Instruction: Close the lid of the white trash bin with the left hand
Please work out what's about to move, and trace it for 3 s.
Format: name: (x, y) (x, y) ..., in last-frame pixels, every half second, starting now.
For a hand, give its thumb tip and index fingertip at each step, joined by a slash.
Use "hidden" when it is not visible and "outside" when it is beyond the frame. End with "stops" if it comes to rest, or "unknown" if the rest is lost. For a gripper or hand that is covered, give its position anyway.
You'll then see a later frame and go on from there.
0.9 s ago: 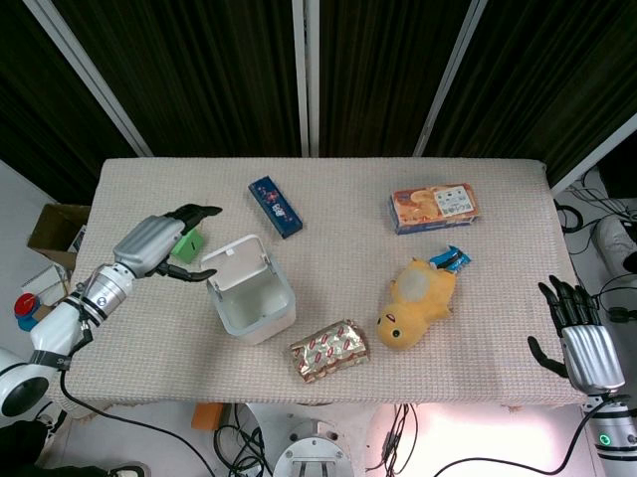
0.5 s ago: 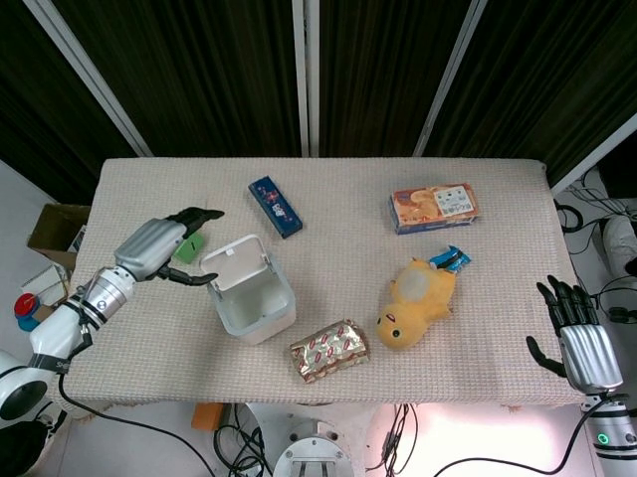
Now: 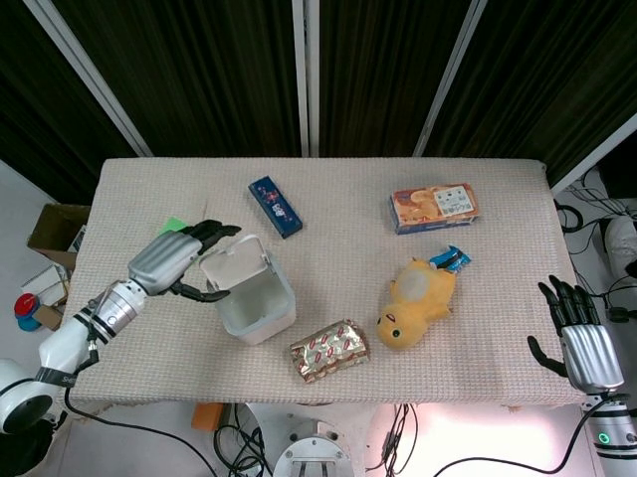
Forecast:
white trash bin lid: (234, 262) (239, 268) (248, 285) (251, 290) stops
left robot hand: (230, 292)/(241, 230) (247, 327)/(267, 261) (252, 350)/(276, 288) (253, 355)/(280, 298) (242, 352)/(265, 296) (191, 336)/(198, 276) (160, 327)/(157, 263)

